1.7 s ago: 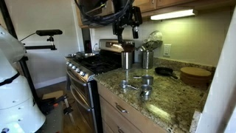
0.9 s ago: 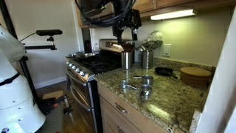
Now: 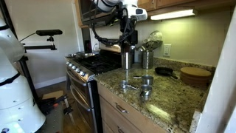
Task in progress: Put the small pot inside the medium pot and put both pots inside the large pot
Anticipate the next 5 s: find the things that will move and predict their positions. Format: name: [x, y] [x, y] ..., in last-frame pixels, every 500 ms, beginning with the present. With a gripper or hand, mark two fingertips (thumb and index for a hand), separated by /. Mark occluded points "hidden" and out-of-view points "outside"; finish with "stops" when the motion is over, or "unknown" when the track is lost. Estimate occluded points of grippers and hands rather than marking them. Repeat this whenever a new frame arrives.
gripper: [132, 54]/[124, 55] [131, 56]/[127, 55] [129, 59]/[128, 58] [121, 63]/[122, 61] [117, 69]/[119, 66] [116, 74]/[118, 71] [119, 79]/[121, 76] [124, 81]/[126, 78] [124, 83]/[126, 79] [125, 84]/[127, 80] [125, 86]/[127, 82]

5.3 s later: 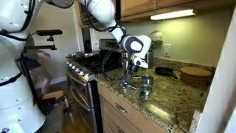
small steel pot: [126, 85] [126, 85] [126, 85] [130, 83] [135, 79] [137, 77] [139, 78] [141, 81] [143, 83] [147, 86] [150, 87]
human hand on the right: [48, 58]/[50, 58] [82, 51]/[84, 51] outside outside outside outside outside outside outside outside outside
gripper: [125, 87]/[127, 83] [125, 87]/[126, 84] [125, 87]/[126, 85] [129, 86]/[130, 83] [134, 81]/[134, 79] [137, 80]/[138, 78] [137, 80]/[138, 79] [140, 83]/[142, 81] [141, 85]/[144, 84] [144, 88]/[147, 87] [149, 90]/[151, 88]

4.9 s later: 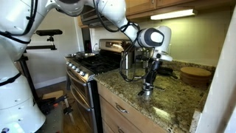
gripper: [148, 90]/[150, 88] [150, 89]/[153, 88] [150, 88]/[152, 86] [150, 86]/[152, 84] [151, 84]/[153, 82] [151, 83]/[150, 81] [153, 84]/[147, 81] [156, 86]/[146, 83] [153, 90]/[142, 87] [150, 92]/[138, 88] [149, 91]/[137, 87]

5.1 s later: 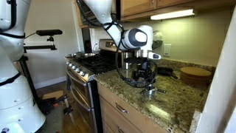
small steel pot: [152, 89] [152, 89] [152, 89] [152, 89] [152, 89] [152, 89] [154, 90] [155, 91] [156, 88] [156, 87] [154, 86]
human hand on the right: outside outside outside outside outside outside outside outside outside [54, 45]/[52, 47] [26, 51]/[24, 52]
gripper: [149, 91]/[137, 87] [148, 91]/[136, 88] [146, 92]/[135, 89] [147, 93]/[136, 89] [150, 94]/[139, 91] [151, 96]/[143, 93] [150, 97]/[145, 95] [150, 96]/[145, 95] [152, 93]/[147, 92] [151, 86]/[147, 85] [151, 85]/[147, 84]

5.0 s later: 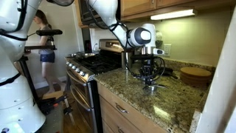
human hand on the right: [26, 51]/[24, 52] outside outside outside [33, 61]/[34, 63] [45, 66]/[47, 68] outside outside outside outside outside
gripper: [151, 85]/[147, 84] [153, 84]/[145, 83] [154, 83]/[143, 80] [152, 84]/[142, 81] [153, 84]/[143, 81] [154, 83]/[144, 80] [154, 85]/[144, 82] [154, 85]/[144, 81] [154, 84]/[144, 81] [152, 87]/[144, 84] [149, 87]/[146, 86]

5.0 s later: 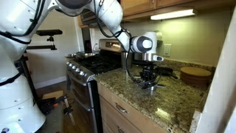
small steel pot: [154, 86] [153, 86] [155, 86] [157, 82] [158, 76] [154, 73] [150, 72] [150, 72] [150, 75] [150, 78] [150, 78]
medium steel pot: [151, 87] [150, 87] [151, 87] [153, 84] [154, 78] [151, 74] [147, 74] [147, 74] [147, 76] [147, 79] [147, 79]
gripper: [149, 87]/[146, 86] [148, 87]/[147, 87] [150, 87]/[149, 87] [152, 84]/[151, 84] [154, 78]/[153, 77] [150, 74]/[149, 74] [146, 73]/[145, 73] [147, 73]/[146, 73] [146, 74]/[145, 74] [149, 73]/[144, 73] [151, 72]/[141, 71]

